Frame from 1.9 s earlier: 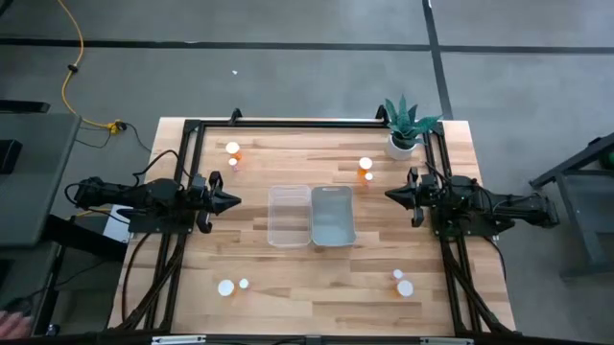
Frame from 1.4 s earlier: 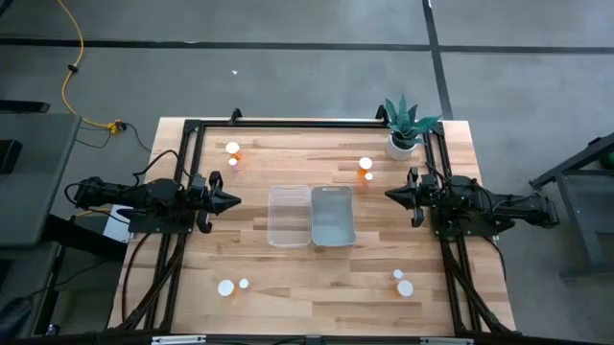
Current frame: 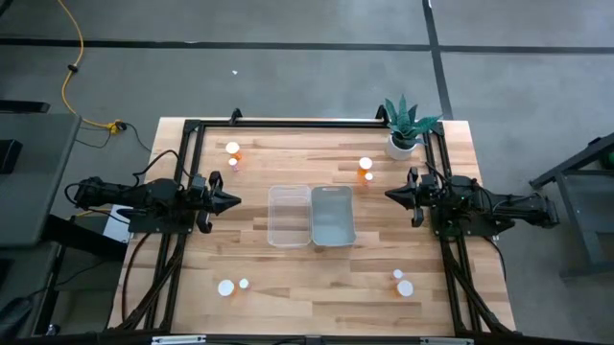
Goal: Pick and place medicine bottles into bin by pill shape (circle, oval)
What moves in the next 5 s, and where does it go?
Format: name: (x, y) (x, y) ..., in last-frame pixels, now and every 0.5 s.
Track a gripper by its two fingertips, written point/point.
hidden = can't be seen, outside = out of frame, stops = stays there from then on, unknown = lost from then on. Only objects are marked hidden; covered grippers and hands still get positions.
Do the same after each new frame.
robot's left gripper: (241, 201)/(241, 201) (233, 182)/(233, 182) (237, 161)/(237, 161) (221, 126)/(221, 126) (228, 128)/(229, 129) (223, 141)/(234, 144) (227, 155)/(241, 157) (225, 162)/(239, 163) (228, 164)/(241, 164) (229, 161)/(242, 161) (232, 161)/(239, 161)

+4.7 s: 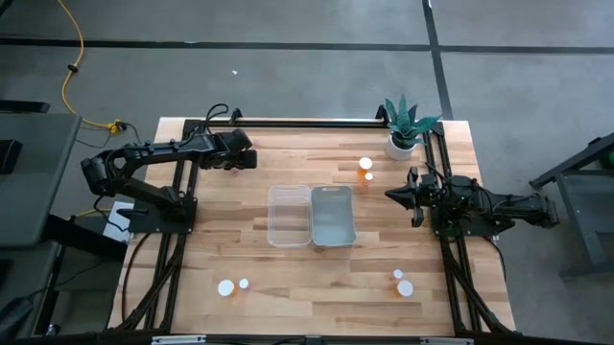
small pink bottle with white cap: (233, 165) (233, 165) hidden (284, 206) hidden (300, 204) stops
robot's left gripper: (230, 162)/(240, 161) (233, 162)/(239, 162) (253, 162)/(258, 163) (283, 202)/(285, 207) (299, 209)/(300, 216) (303, 197)/(304, 203) (301, 203)/(301, 210) (301, 202)/(301, 210) (300, 195)/(301, 210) (294, 169)/(298, 183) (257, 156)/(259, 169)

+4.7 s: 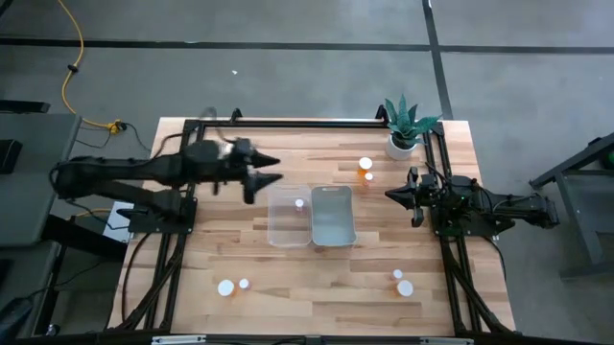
small pink bottle with white cap: (367, 179) (367, 179) (367, 179) hidden hidden (367, 179) (358, 184) (333, 195) (308, 206) hidden hidden
robot's left gripper: (278, 160)/(281, 173) (251, 155)/(253, 170) (252, 169)/(252, 170) stops
robot's right gripper: (385, 194)/(385, 194) (401, 162)/(401, 162) (384, 160)/(384, 160) (368, 171)/(373, 169) (362, 175)/(376, 172) (361, 180)/(375, 178) (365, 177)/(372, 176) (359, 177)/(365, 175) (309, 199)/(311, 194) (301, 213)/(302, 208) (301, 215)/(303, 209)

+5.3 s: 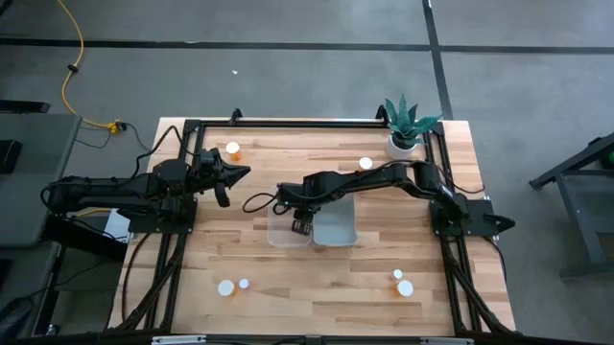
robot's right gripper: (301, 216)/(303, 209) (300, 218)/(302, 206) (310, 202)/(311, 188) (334, 189)/(338, 178) (341, 190)/(344, 178) (341, 190)/(344, 177) (343, 194)/(346, 182) (384, 251)/(395, 242) (391, 277)/(404, 268) (393, 280)/(404, 272) (395, 278)/(401, 274)

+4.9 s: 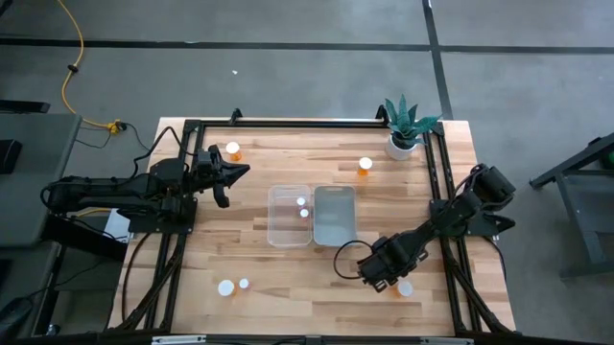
robot's left gripper: (250, 167)/(250, 167) (250, 167)/(250, 167) (250, 167)/(250, 167) (255, 179)/(255, 179) (271, 192)/(271, 192) (280, 196)/(280, 196) (280, 200)/(280, 200) (280, 200)/(280, 200) (257, 184)/(257, 184) (245, 172)/(245, 172) (246, 173)/(246, 173)
robot's right gripper: (395, 278)/(402, 274) (380, 258)/(384, 253) (322, 211)/(323, 204) (302, 220)/(301, 214) (297, 201)/(298, 195) (290, 201)/(290, 194) (287, 200)/(287, 194) (284, 200)/(284, 194) (289, 204)/(289, 197) (296, 211)/(297, 205) (292, 212)/(293, 205)

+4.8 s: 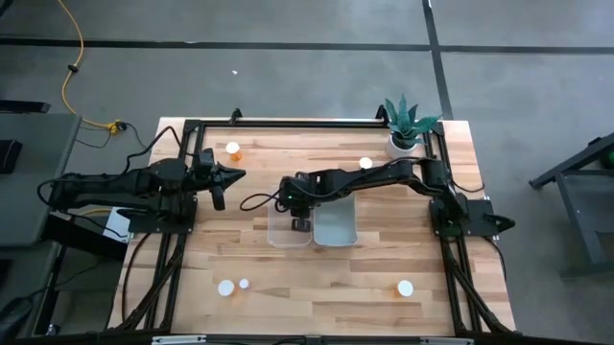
robot's right gripper: (292, 211)/(292, 205) (292, 214)/(293, 205) (288, 207)/(288, 197) (325, 196)/(327, 187) (341, 177)/(343, 168) (348, 168)/(355, 158) (357, 160)/(375, 157) (357, 162)/(374, 162) stops

